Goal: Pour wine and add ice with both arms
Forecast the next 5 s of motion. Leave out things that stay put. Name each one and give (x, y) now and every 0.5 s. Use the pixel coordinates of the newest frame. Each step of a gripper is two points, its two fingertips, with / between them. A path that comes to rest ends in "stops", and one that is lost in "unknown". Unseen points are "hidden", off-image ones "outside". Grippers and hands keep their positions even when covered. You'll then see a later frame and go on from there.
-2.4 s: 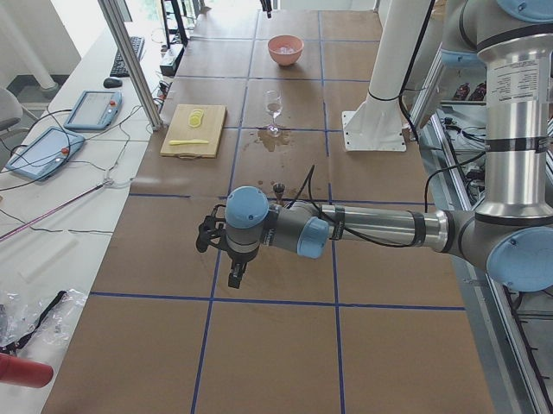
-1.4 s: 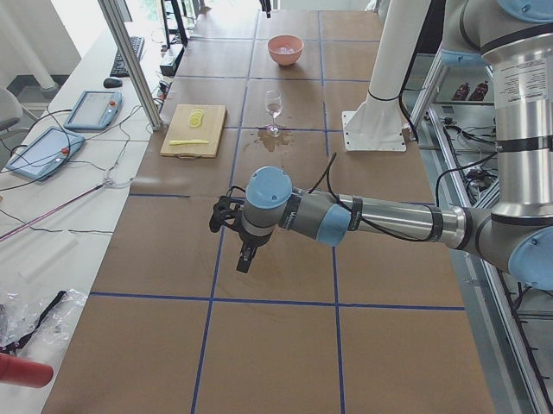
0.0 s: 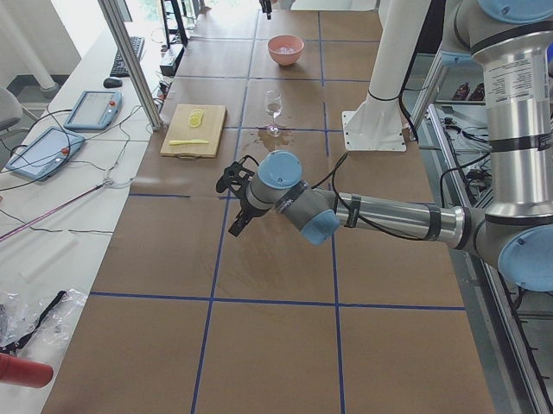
robot's left gripper: (235, 230)/(252, 207) (237, 211)/(256, 191) (258, 203)/(274, 181) (264, 211)/(275, 188) (269, 206)/(276, 183) (281, 201)/(285, 180) (287, 201)/(291, 181) (291, 199)/(295, 181) (287, 205)/(290, 187) stops
robot's right gripper: (271, 23)/(266, 17) (273, 32)/(268, 26) (273, 34)/(267, 29) (271, 34)/(265, 29) stops

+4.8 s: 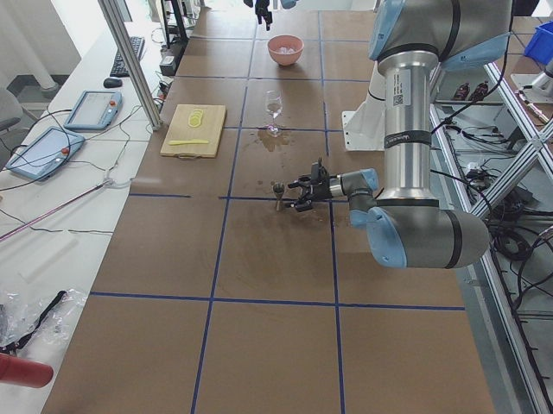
steel jigger: (278, 196) (278, 196) (278, 196) (278, 196) (278, 196) (277, 197) (275, 195) (265, 177) (262, 147) (263, 114) (263, 108)
robot's left gripper: (285, 205)/(288, 187) (283, 208)/(286, 190) (278, 210)/(280, 192) (276, 209)/(278, 195) (275, 206)/(276, 198) (273, 204)/(274, 198) (271, 202)/(272, 198) (259, 186)/(260, 182) (256, 158)/(257, 155) (257, 118)/(260, 117) (261, 108)/(264, 108)

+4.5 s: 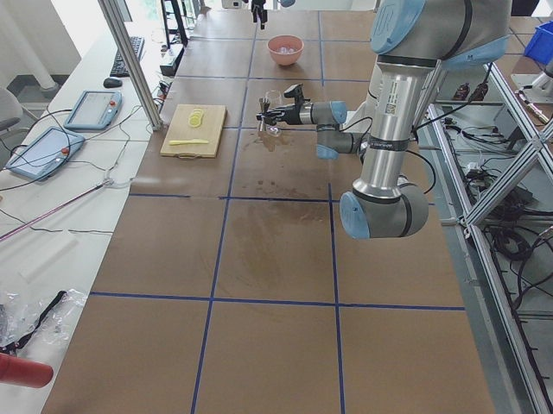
steel jigger: (263, 114) (263, 108) (263, 102) (262, 97) (261, 96) (260, 95) (260, 92) (259, 87) (258, 83) (260, 100) (262, 122)
robot's left gripper: (257, 119)/(259, 117) (261, 109)/(264, 108) (259, 102)/(262, 102) (256, 100)/(259, 102) (256, 99)/(259, 101) (256, 97)/(259, 101) (255, 94)/(257, 99) (254, 91)/(256, 96) (253, 83)/(255, 87) (254, 93)/(257, 93) (255, 124)/(258, 122)

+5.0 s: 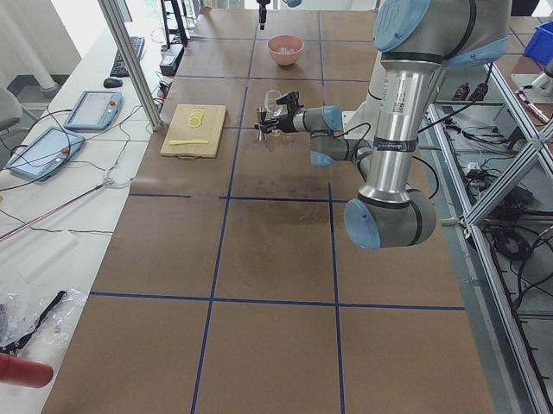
steel jigger: (262, 123) (266, 150) (269, 176) (273, 203) (274, 203) (276, 203) (278, 203) (281, 204) stops
robot's left gripper: (256, 127)/(259, 125) (260, 167)/(262, 164) (265, 202)/(266, 198) (270, 209)/(271, 205) (272, 208)/(273, 204) (273, 208)/(274, 204) (275, 208)/(276, 204) (276, 208)/(277, 203) (276, 210)/(279, 199) (279, 209)/(285, 196) (283, 217)/(288, 204)

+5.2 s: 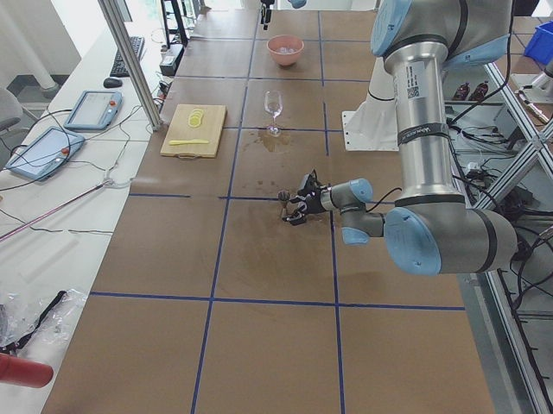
clear ice cube: (286, 50) (286, 50) (286, 50) (286, 50) (286, 50) (286, 50) (286, 50) (286, 50) (285, 49) (282, 47) (279, 58)
robot's left gripper: (283, 219)/(290, 203) (289, 227)/(297, 210) (292, 236)/(301, 218) (284, 239)/(295, 220) (267, 239)/(280, 220) (255, 246)/(268, 224) stops
robot's right gripper: (266, 33)/(263, 28) (267, 33)/(264, 28) (267, 33)/(265, 28) (269, 33)/(267, 28) (277, 41)/(275, 37) (285, 51)/(283, 45) (288, 54)/(285, 48) (287, 55)/(285, 51) (286, 55)/(285, 52) (284, 50)/(283, 49) (272, 40)/(272, 39)

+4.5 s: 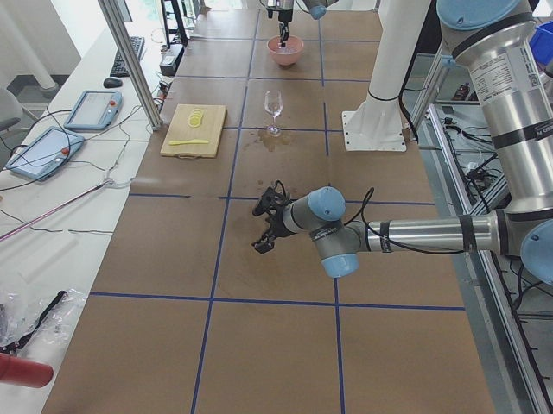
clear ice cube: (283, 47) (279, 58) (275, 69) (273, 80) (274, 86) (275, 94) (274, 102) (273, 109) stops
robot's left gripper: (254, 245)/(267, 223) (254, 244)/(267, 222) (255, 247)/(268, 225) (257, 254)/(269, 231) (252, 255)/(262, 231) (251, 255)/(260, 231) (251, 256)/(260, 231) (249, 269)/(260, 245) (221, 278)/(235, 254) (220, 267)/(231, 240) (242, 286)/(251, 257)
robot's right gripper: (284, 51)/(283, 49) (273, 40)/(272, 39) (266, 62)/(266, 61) (269, 85)/(270, 84) (270, 90)/(271, 89) (275, 93)/(276, 92) (272, 90)/(275, 87) (258, 64)/(260, 61) (246, 40)/(245, 34) (244, 24)/(241, 17) (257, 19)/(253, 14)

